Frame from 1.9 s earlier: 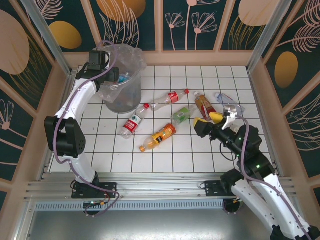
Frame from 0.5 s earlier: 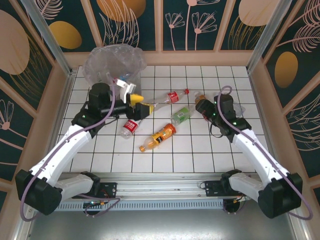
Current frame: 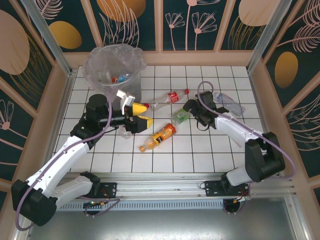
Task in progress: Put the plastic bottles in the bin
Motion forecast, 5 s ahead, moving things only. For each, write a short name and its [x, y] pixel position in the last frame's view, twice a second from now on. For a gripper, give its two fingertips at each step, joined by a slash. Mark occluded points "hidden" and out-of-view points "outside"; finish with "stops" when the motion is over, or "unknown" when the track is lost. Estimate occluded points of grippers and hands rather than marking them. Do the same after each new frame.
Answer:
green-label plastic bottle: [183, 115] [183, 115] [183, 115] [184, 113] [184, 110] [184, 106] [184, 103] [184, 102] [178, 94] [162, 73] [146, 51]
robot's left gripper: [147, 108]/[153, 119] [147, 108]/[152, 120] [146, 108]/[151, 120] [146, 108]/[151, 120] [148, 107]/[154, 117] [160, 114]/[169, 119] [177, 110]/[186, 115] [182, 111]/[189, 115] [181, 111]/[188, 114] [170, 98]/[178, 100] [146, 61]/[157, 63]
robot's right gripper: [187, 107]/[200, 115] [181, 104]/[193, 113] [180, 107]/[191, 114] [180, 106]/[189, 111] [183, 100]/[192, 103] [181, 98]/[190, 98] [179, 98]/[188, 98] [180, 100]/[189, 99] [181, 100]/[195, 98] [189, 106]/[205, 99] [192, 119]/[207, 107]

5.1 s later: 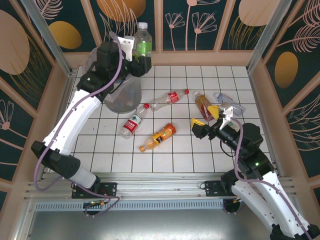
green-label plastic bottle: [142, 47] hidden hidden hidden [118, 77] hidden [118, 77] stops
clear bottle with green neck band: [236, 134] [236, 134] [236, 134] [236, 134] hidden hidden [236, 134] [236, 134] [236, 134] [231, 134] [225, 135]
robot's left gripper: [139, 55]/[150, 57] [115, 59]/[127, 60] [107, 66]/[120, 67] [109, 71]/[121, 72] [110, 61]/[128, 62] [151, 92]/[161, 100] [159, 98]/[165, 108] [157, 99]/[164, 110] [156, 101]/[163, 112] stops
robot's right gripper: [192, 119]/[207, 107] [192, 120]/[207, 107] [192, 119]/[208, 107] [192, 117]/[208, 107] [195, 108]/[213, 104] [203, 104]/[216, 105] [216, 109]/[229, 113] [227, 113]/[242, 118] [225, 118]/[242, 123] [221, 123]/[236, 129] [219, 124]/[233, 130]

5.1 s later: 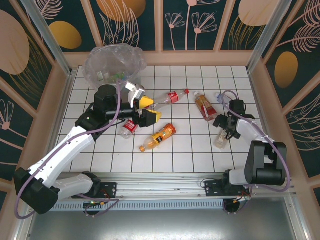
clear bottle with green neck band: [225, 135] [221, 134] [221, 134] [222, 135] [223, 127] [204, 107] [183, 110] [176, 111] [175, 111] [173, 111] [170, 109]
robot's left gripper: [155, 101]/[162, 113] [154, 101]/[161, 113] [154, 101]/[160, 113] [154, 101]/[160, 114] [155, 103]/[162, 113] [157, 101]/[163, 105] [163, 93]/[167, 96] [169, 95]/[170, 99] [171, 99]/[171, 106] [172, 100]/[172, 104] [171, 96]/[173, 98]
robot's right gripper: [218, 124]/[233, 131] [215, 130]/[230, 137] [214, 132]/[227, 138] [218, 132]/[229, 138] [220, 122]/[230, 126] [201, 108]/[209, 107] [182, 116]/[185, 110] [175, 116]/[178, 110] [173, 117]/[175, 111] [170, 120]/[172, 114] [171, 122]/[175, 113]

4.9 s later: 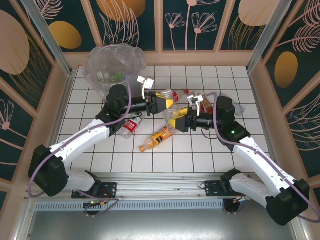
clear bottle with green neck band: [171, 112] [162, 92] [149, 82] [134, 75] [120, 69] [118, 68] [120, 70] hidden hidden hidden hidden
robot's left gripper: [172, 98]/[173, 100] [161, 76]/[165, 78] [137, 55]/[144, 56] [120, 43]/[128, 45] [115, 49]/[122, 51] [113, 50]/[122, 52] [111, 60]/[120, 62] [108, 55]/[125, 58] [107, 49]/[128, 50] [132, 83]/[143, 87] [147, 109]/[153, 115]
robot's right gripper: [170, 121]/[174, 113] [182, 126]/[190, 111] [190, 133]/[201, 116] [192, 131]/[204, 115] [192, 129]/[205, 114] [188, 128]/[201, 114] [190, 123]/[204, 112] [191, 120]/[206, 112] [206, 103]/[224, 105] [206, 103]/[224, 105] [203, 106]/[218, 107]

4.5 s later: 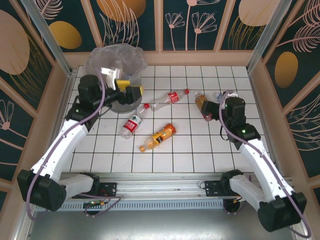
gold and red tea bottle: [205, 106] [205, 106] [205, 106] [204, 106] [201, 102] [197, 98] [187, 96] [175, 102] [172, 104] [171, 104] [169, 95]
robot's left gripper: [131, 82]/[143, 86] [147, 109]/[153, 115] [148, 112]/[154, 118] [148, 112]/[154, 118] [150, 113]/[156, 118] [153, 109]/[158, 112] [158, 100]/[162, 101] [164, 99]/[167, 102] [170, 98]/[170, 103] [171, 98]/[170, 102] [165, 84]/[169, 88]
robot's right gripper: [206, 103]/[224, 105] [203, 106]/[218, 107] [202, 106]/[217, 105] [202, 109]/[216, 106] [200, 113]/[210, 110] [197, 108]/[207, 106] [182, 106]/[191, 102] [173, 114]/[178, 109] [172, 118]/[173, 112] [171, 120]/[172, 113] [176, 120]/[184, 109]

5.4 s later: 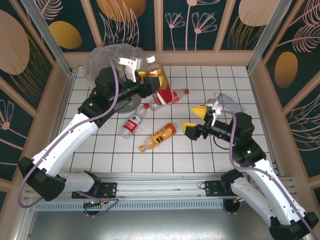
gold and red tea bottle: [159, 82] [142, 76] [124, 71] [114, 70] [116, 74] stops
robot's left gripper: [153, 72]/[161, 75] [128, 56]/[139, 57] [113, 48]/[126, 50] [109, 54]/[121, 57] [108, 58]/[124, 63] [110, 54]/[130, 57] [133, 66]/[148, 72] [152, 99]/[159, 107] [151, 98]/[158, 107] stops
robot's right gripper: [182, 124]/[192, 109] [188, 126]/[200, 109] [188, 126]/[201, 108] [187, 125]/[200, 108] [185, 123]/[197, 108] [187, 114]/[201, 103] [197, 97]/[214, 92] [209, 96]/[224, 94] [219, 101]/[235, 99] [223, 105]/[239, 103] [224, 105]/[239, 103]

